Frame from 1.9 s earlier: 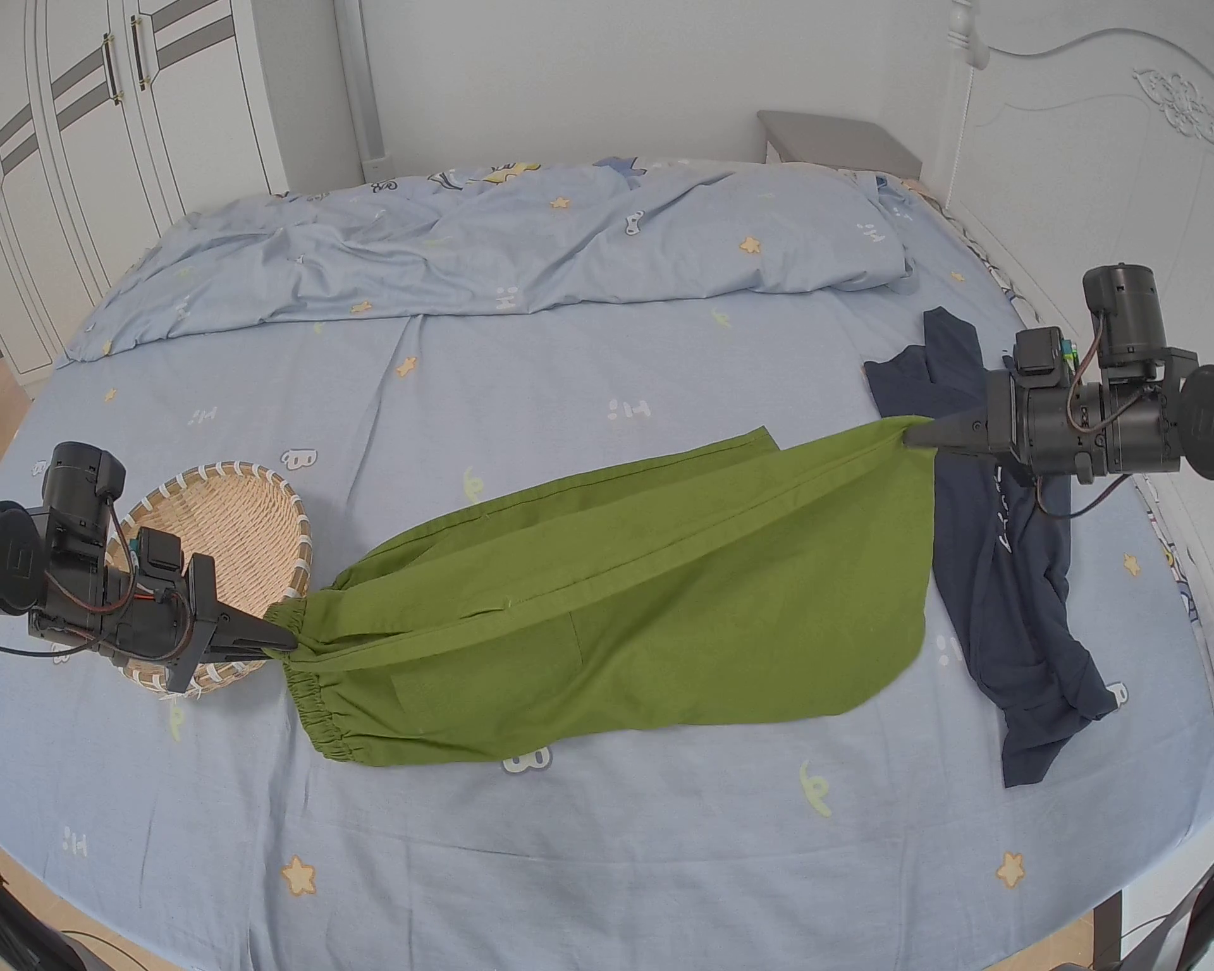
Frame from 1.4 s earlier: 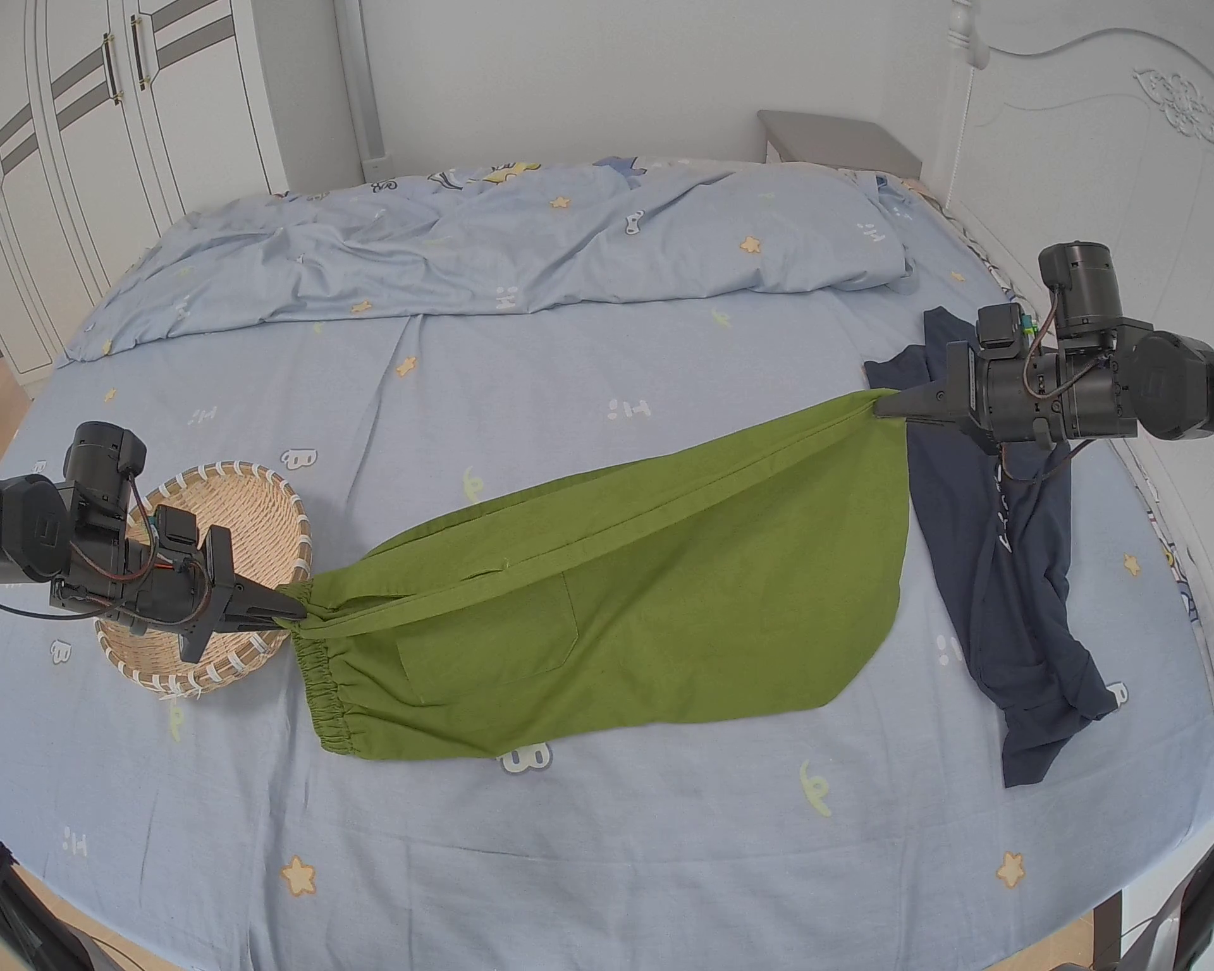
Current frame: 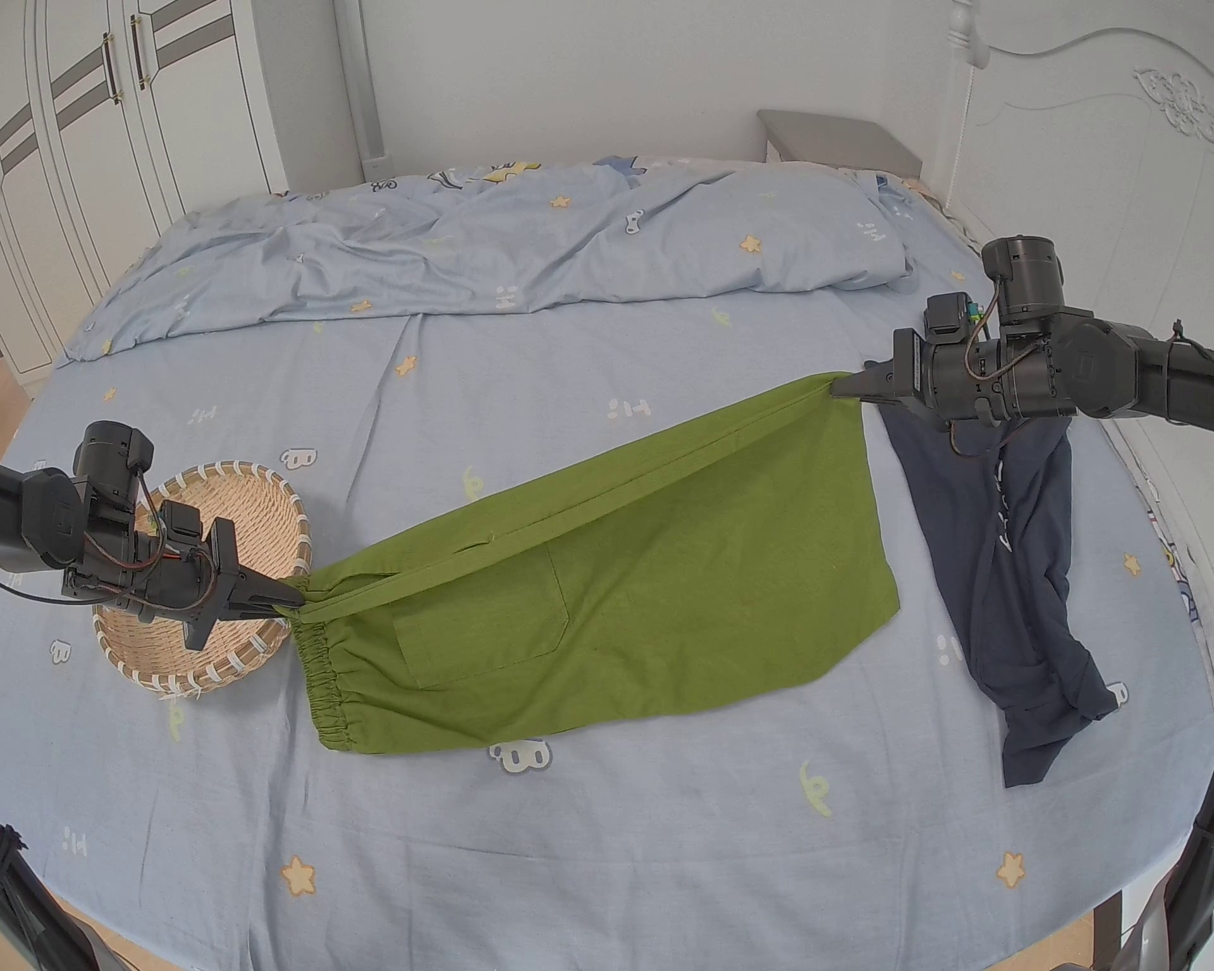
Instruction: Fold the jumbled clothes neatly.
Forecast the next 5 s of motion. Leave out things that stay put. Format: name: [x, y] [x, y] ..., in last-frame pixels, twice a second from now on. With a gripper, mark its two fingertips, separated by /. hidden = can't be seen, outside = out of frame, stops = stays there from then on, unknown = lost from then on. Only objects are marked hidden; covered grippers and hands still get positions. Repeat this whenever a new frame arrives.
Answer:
robot's left gripper: [289, 601]/[294, 595] [293, 610]/[307, 591] [286, 623]/[329, 561] [352, 606]/[403, 550] [450, 563]/[509, 511] [438, 525]/[493, 468] [418, 549]/[477, 482] [324, 695]/[357, 663] [299, 691]/[327, 663] [317, 690]/[347, 661] [337, 679]/[368, 651]
robot's right gripper: [835, 392]/[839, 394] [825, 402]/[830, 405] [789, 399]/[841, 427] [815, 442]/[866, 471] [880, 447]/[921, 477] [898, 438]/[937, 468] [900, 437]/[938, 466] [905, 442]/[939, 470] [911, 450]/[944, 478] stops

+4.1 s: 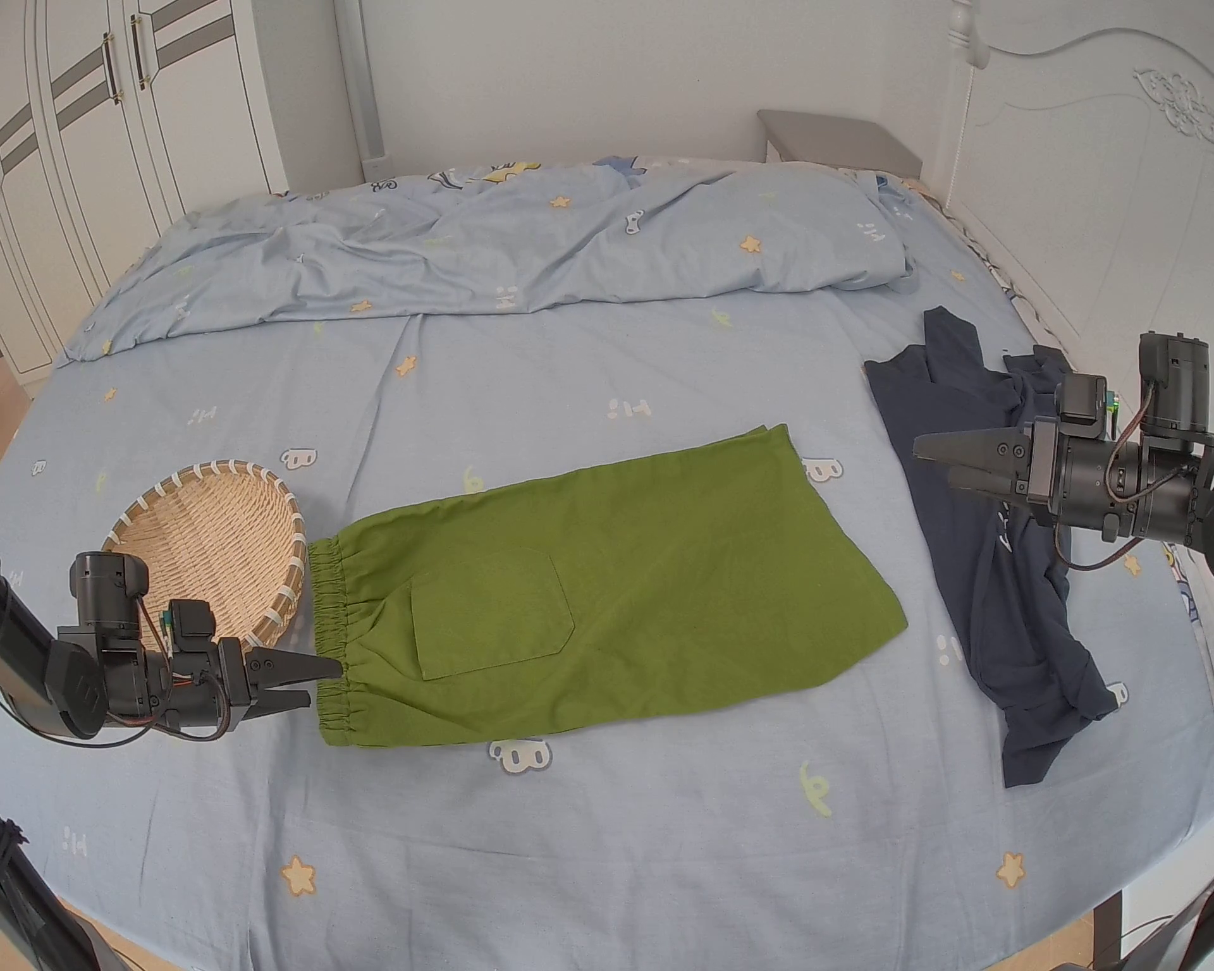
robot's left gripper: [303, 691]/[333, 663] [319, 687]/[349, 658] [338, 678]/[369, 650] [353, 669]/[358, 665] stops
robot's right gripper: [912, 450]/[944, 478] [911, 452]/[944, 480] [910, 455]/[943, 482] [908, 454]/[942, 482] [874, 524]/[917, 539] [856, 558]/[900, 570] [835, 585]/[880, 594] [813, 605]/[856, 612] [817, 601]/[857, 611] [837, 605]/[839, 606] [849, 597]/[852, 598]

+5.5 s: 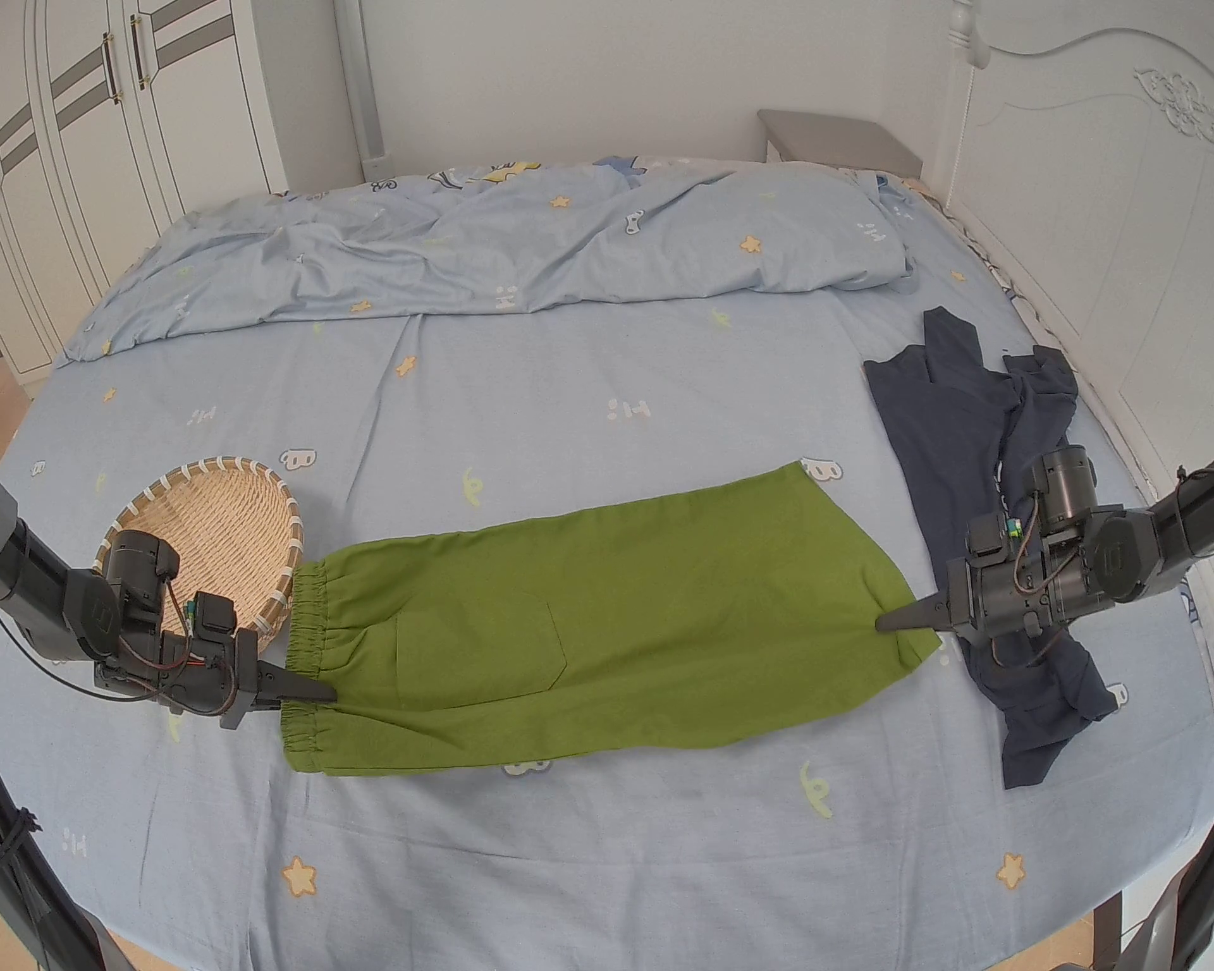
green shorts: [611, 628] [604, 682] [598, 737] [588, 761] [553, 764] [511, 760] [514, 757] [550, 759] [611, 762] [637, 763] [656, 767]
robot's left gripper: [321, 693]/[326, 688] [286, 740]/[291, 736] [284, 765]/[289, 761] [281, 764]/[287, 760] [238, 758]/[246, 756] [180, 689]/[188, 687] [215, 703]/[228, 706] [309, 698]/[325, 704] [485, 720]/[506, 727] [606, 694]/[627, 702] [660, 730]/[681, 740]
robot's right gripper: [878, 624]/[882, 626] [894, 762]/[897, 762] [885, 821]/[889, 820] [870, 819]/[906, 808] [897, 756]/[930, 749] [919, 637]/[948, 638] [927, 623]/[954, 624] stops

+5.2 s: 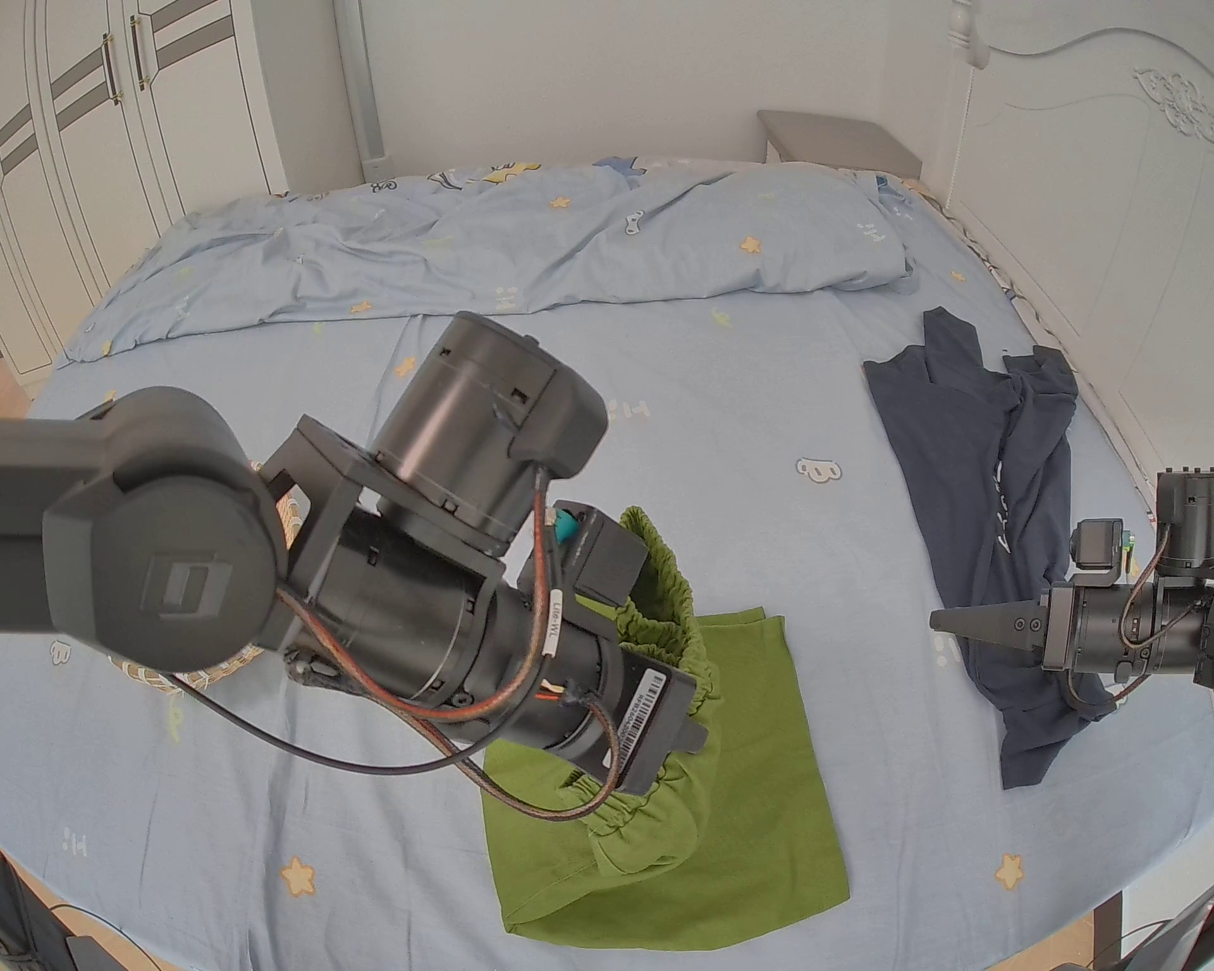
green shorts: [664, 768] [664, 770] [664, 772] [664, 774] [665, 774] [664, 772] [658, 768] [653, 764] [650, 760] [648, 755] [622, 727]
robot's left gripper: [678, 716]/[699, 726] [702, 677]/[831, 735] [714, 689]/[829, 713] [467, 725]/[524, 702] [507, 783]/[567, 774] [570, 773]/[630, 756] [585, 780]/[591, 778] [571, 761]/[577, 760] [572, 758]/[578, 756] [575, 758]/[580, 757] [589, 720]/[595, 719]

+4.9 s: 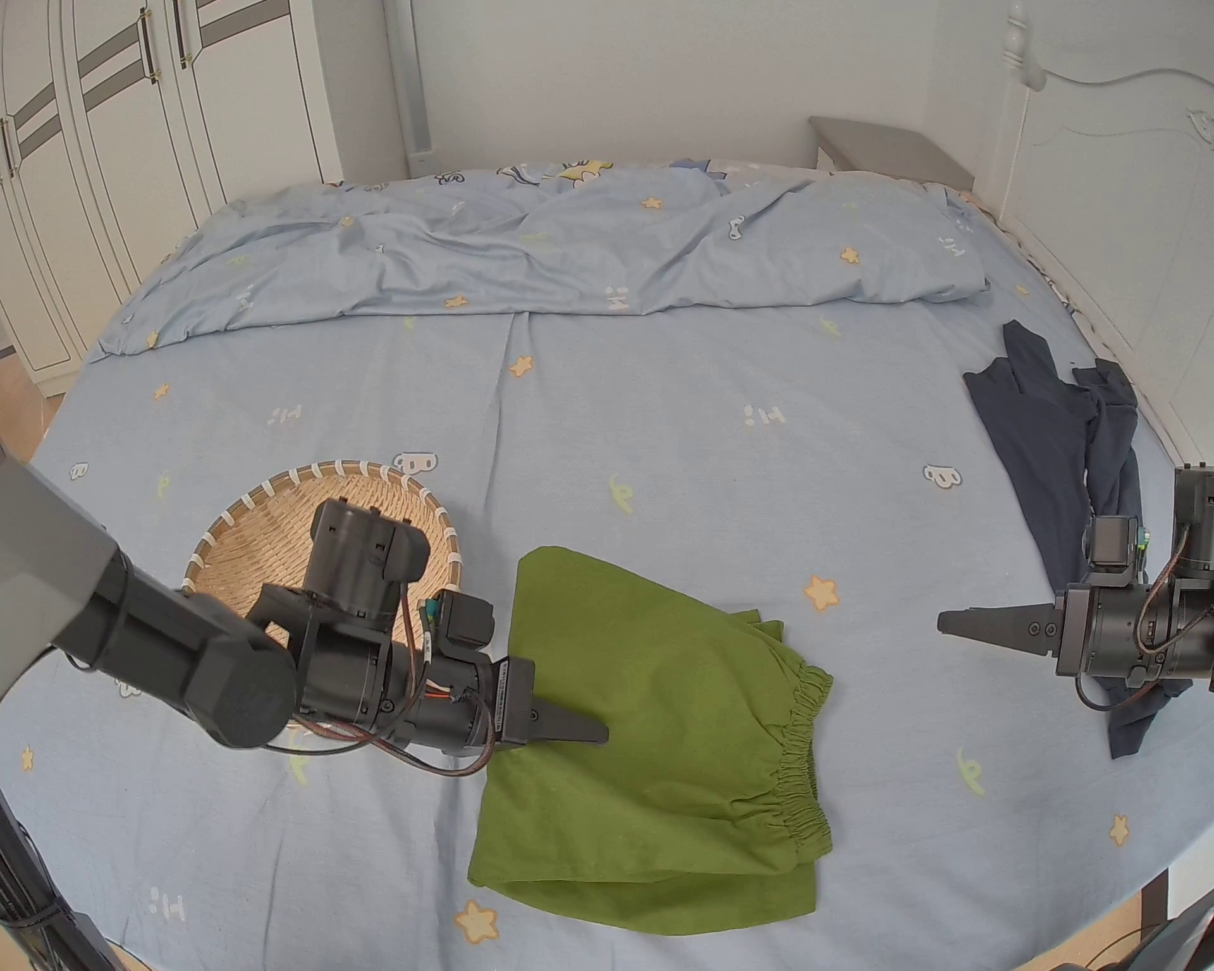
green shorts: [647, 751] [524, 632] [421, 539] [362, 525] [335, 578] [324, 605] stops
robot's left gripper: [593, 726]/[599, 725] [519, 604]/[525, 604] [372, 411]/[377, 410] [317, 395]/[322, 394] [273, 534]/[278, 531] [255, 556]/[259, 553] [262, 578]/[274, 568] [201, 594]/[261, 555] [116, 563]/[180, 519] [70, 651]/[125, 639] [140, 861]/[213, 934]
robot's right gripper: [935, 625]/[962, 620] [938, 621]/[966, 617] [938, 621]/[967, 616] [940, 619]/[968, 613] [932, 637]/[958, 625] [922, 657]/[948, 640] [920, 659]/[947, 641] [920, 659]/[948, 641] [958, 692]/[986, 651] [1036, 837]/[1063, 765] [1058, 963]/[1088, 870]

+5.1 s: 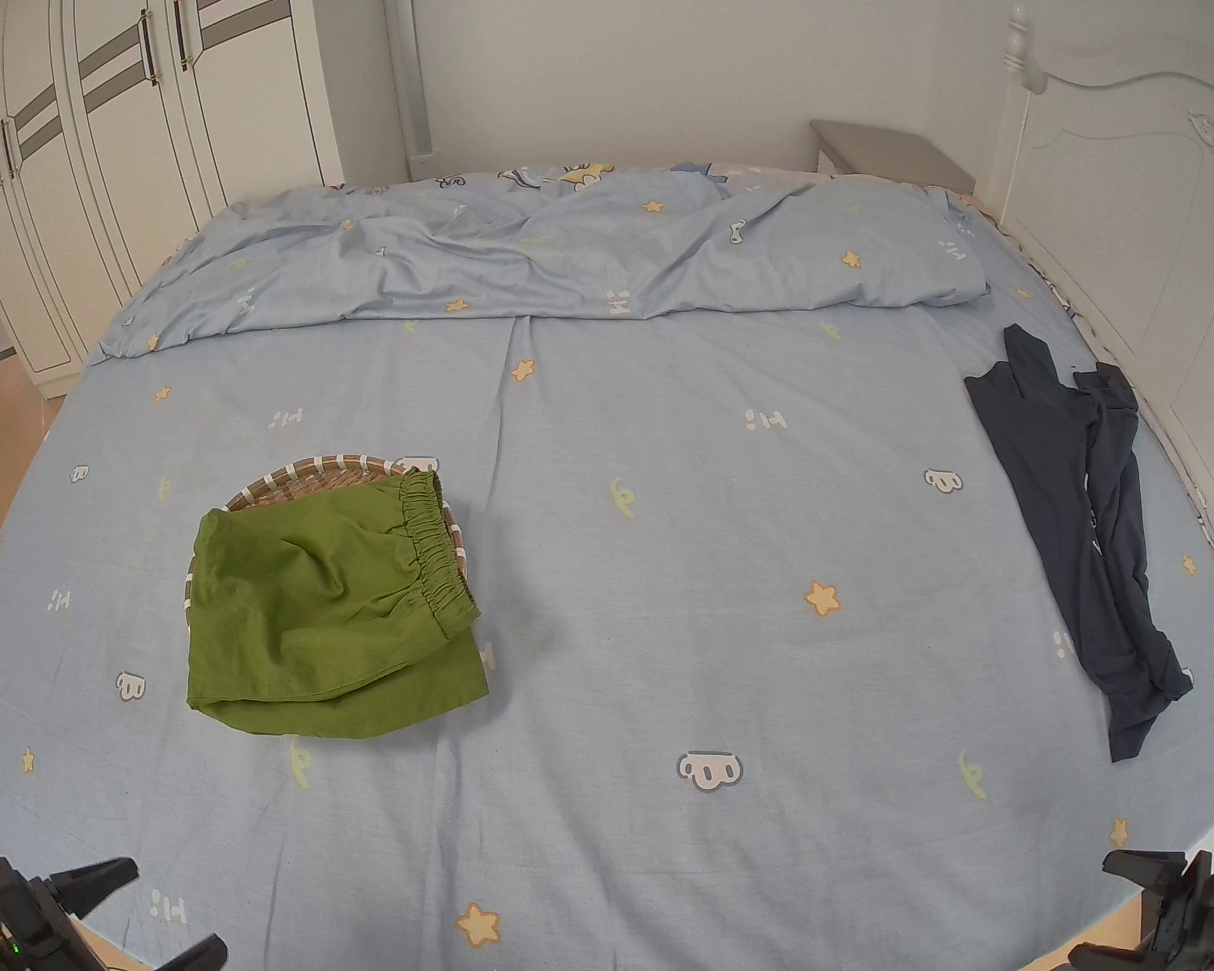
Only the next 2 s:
robot's left gripper: [131, 856]/[212, 935] [56, 816]/[144, 857] stops
robot's right gripper: [1064, 954]/[1098, 863] [1160, 800]/outside [1192, 768]/outside [1126, 835]/[1194, 771] [1141, 814]/[1205, 772]

